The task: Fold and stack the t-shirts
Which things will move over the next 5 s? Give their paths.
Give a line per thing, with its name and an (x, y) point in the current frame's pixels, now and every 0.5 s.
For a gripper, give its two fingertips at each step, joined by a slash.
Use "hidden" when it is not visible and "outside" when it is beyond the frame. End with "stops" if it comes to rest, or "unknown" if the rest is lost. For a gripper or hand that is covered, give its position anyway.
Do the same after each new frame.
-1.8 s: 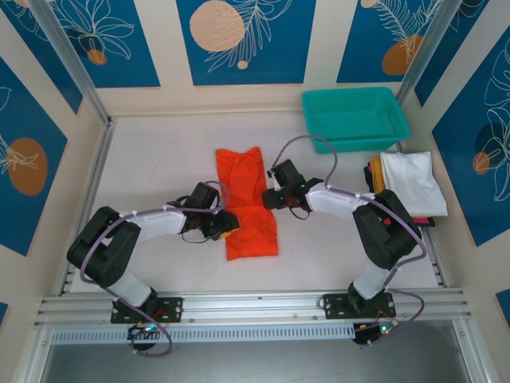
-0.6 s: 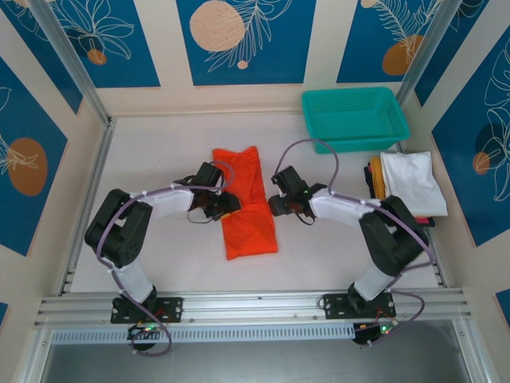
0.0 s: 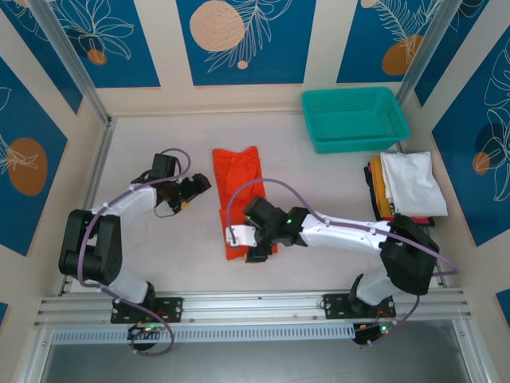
orange t-shirt: (245, 203) (245, 203) (245, 204) (247, 209) (250, 214) (250, 215) (250, 215) (250, 215) (252, 217) (252, 213) (252, 207)
robot's left gripper: (190, 202)/(209, 188) (187, 207)/(207, 191) (190, 209)/(209, 193) (198, 209)/(210, 198) (208, 197)/(220, 187) (218, 187)/(227, 180) (219, 187)/(227, 182) (219, 187)/(227, 183) (226, 186)/(226, 186) (231, 191)/(231, 191) (230, 191)/(230, 191)
robot's right gripper: (247, 254)/(246, 234) (253, 260)/(250, 245) (250, 248)/(250, 248) (257, 260)/(256, 259) (259, 264)/(259, 263) (260, 264)/(259, 263) (260, 264)/(260, 263) (260, 264)/(260, 263) (261, 266)/(261, 265) (253, 244)/(253, 243) (253, 202)/(253, 202)

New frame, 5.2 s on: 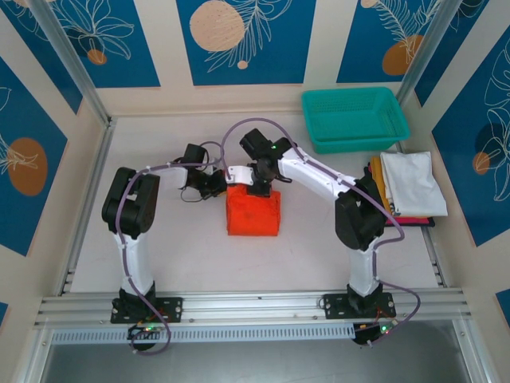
orange t-shirt: (252, 205) (249, 199) (250, 195) (250, 192) (250, 192) (250, 192) (248, 192) (243, 201) stops
robot's left gripper: (230, 191)/(230, 191) (230, 191)/(230, 191) (230, 191)/(230, 191) (230, 191)/(230, 191) (228, 191)/(230, 189) (210, 199)/(216, 192) (204, 197)/(217, 183) (204, 199)/(218, 189) (217, 192)/(229, 188) (214, 196)/(222, 194) (210, 193)/(224, 190)
robot's right gripper: (251, 192)/(251, 191) (245, 177)/(245, 177) (246, 170)/(246, 169) (239, 171)/(239, 170) (237, 180)/(241, 159) (243, 158)/(257, 143) (256, 181)/(267, 181) (246, 206)/(262, 208) (253, 184)/(269, 185) (258, 176)/(272, 176) (270, 170)/(287, 172)

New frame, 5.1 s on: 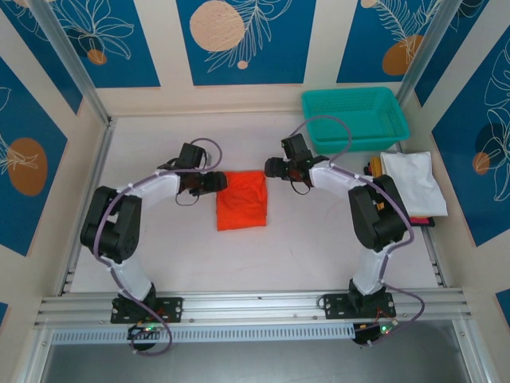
orange t-shirt: (241, 200) (241, 200) (240, 199) (237, 199) (237, 200) (236, 200) (236, 200) (236, 200) (251, 199) (299, 192) (347, 181)
robot's left gripper: (209, 188)/(224, 185) (218, 177)/(224, 176) (215, 178)/(215, 178) (207, 185)/(218, 182) (200, 188)/(218, 180) (213, 207)/(219, 203) (219, 205)/(219, 205) (218, 205)/(222, 203) (202, 201)/(222, 194) (224, 191)/(246, 196) (248, 184)/(266, 200)
robot's right gripper: (269, 169)/(287, 171) (262, 180)/(280, 181) (259, 181)/(276, 183) (246, 191)/(262, 193) (241, 193)/(257, 194) (240, 194)/(255, 195) (235, 196)/(250, 196) (238, 197)/(239, 197) (256, 195)/(258, 194) (304, 189)/(307, 188) (349, 178)/(351, 176)

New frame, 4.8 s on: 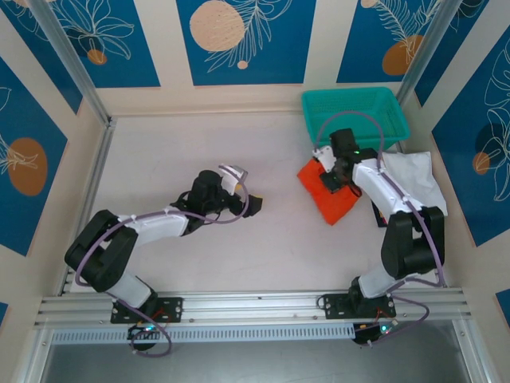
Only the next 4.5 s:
orange t-shirt: (330, 188) (373, 169) (395, 155) (403, 161) (406, 166) (407, 169) stops
robot's left gripper: (243, 185)/(262, 198) (250, 184)/(267, 201) (251, 184)/(268, 201) (252, 184)/(268, 202) (252, 184)/(268, 201) (252, 184)/(268, 201) (253, 185)/(269, 201) (252, 185)/(268, 201) (212, 166)/(235, 178) (161, 180)/(190, 185)
robot's right gripper: (330, 182)/(332, 181) (374, 165)/(377, 164) (398, 150)/(401, 149) (404, 159)/(407, 158) (411, 162)/(414, 161) (402, 166)/(431, 156) (398, 152)/(423, 153) (386, 165)/(413, 174) (359, 165)/(386, 172) (324, 192)/(349, 191)

